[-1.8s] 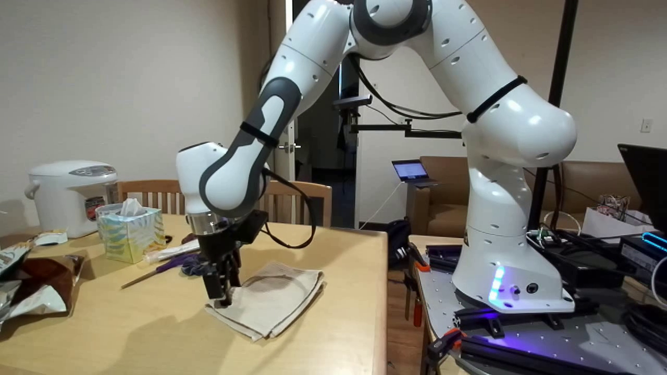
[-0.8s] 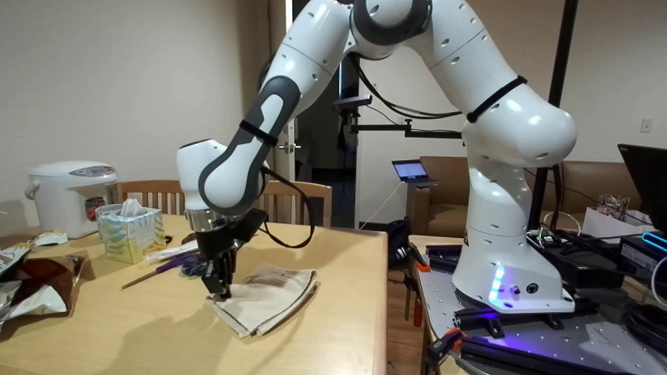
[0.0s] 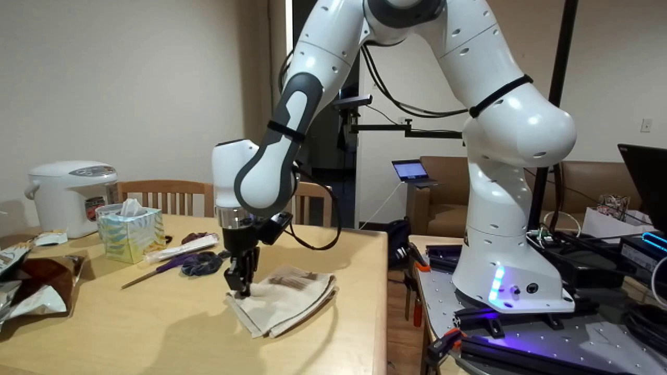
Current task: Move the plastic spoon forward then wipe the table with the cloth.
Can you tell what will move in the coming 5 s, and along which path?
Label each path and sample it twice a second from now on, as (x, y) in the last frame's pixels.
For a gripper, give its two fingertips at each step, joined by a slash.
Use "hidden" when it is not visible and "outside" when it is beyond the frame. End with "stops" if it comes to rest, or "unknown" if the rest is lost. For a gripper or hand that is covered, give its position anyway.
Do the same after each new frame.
beige folded cloth: (283, 300) (312, 298) (312, 297) (287, 288) (285, 287) (284, 285) (286, 284) (306, 288) (326, 293) stops
gripper: (248, 293)/(246, 296) (277, 291)/(275, 294) (279, 291)/(278, 294) (255, 268)/(253, 271) (244, 257)/(242, 260) (246, 270)/(244, 273) (256, 276)/(254, 279) (271, 280)/(269, 283) (293, 283)/(291, 286) (306, 284)/(304, 287) (299, 276)/(297, 279)

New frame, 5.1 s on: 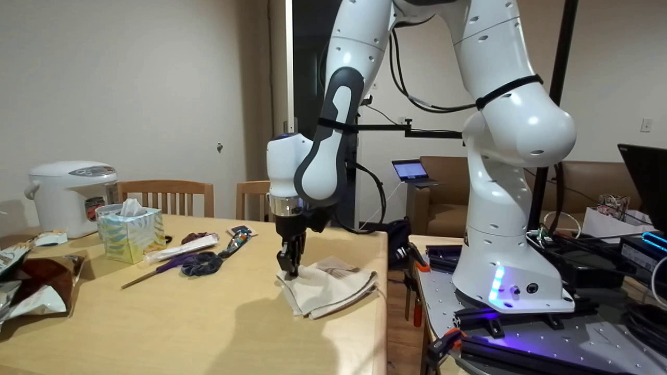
beige folded cloth: (326, 286) (293, 271) (282, 261) (282, 262) (294, 265) (304, 269) (315, 274) (326, 277) (338, 279) stops
gripper: (296, 273)/(294, 276) (266, 248)/(265, 251) (256, 237)/(255, 240) (254, 246)/(253, 249) (265, 262)/(264, 264) (273, 265)/(272, 268) (284, 270)/(283, 273) (295, 273)/(294, 276) (306, 274)/(306, 277) (306, 274)/(306, 277) (307, 266)/(306, 280)

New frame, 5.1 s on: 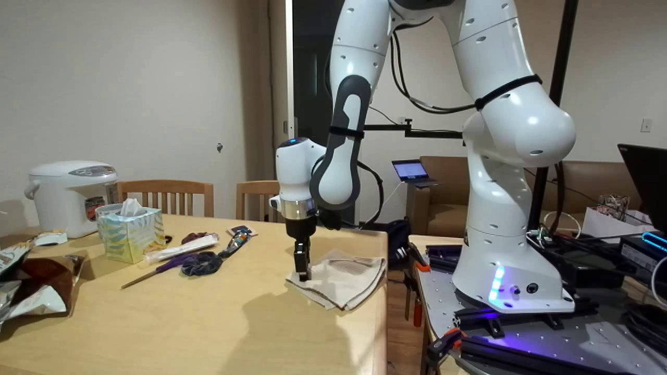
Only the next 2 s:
gripper: (306, 263)/(304, 280) (299, 256)/(296, 276) (291, 250)/(287, 269) (284, 229)/(278, 247) (276, 204)/(271, 222)

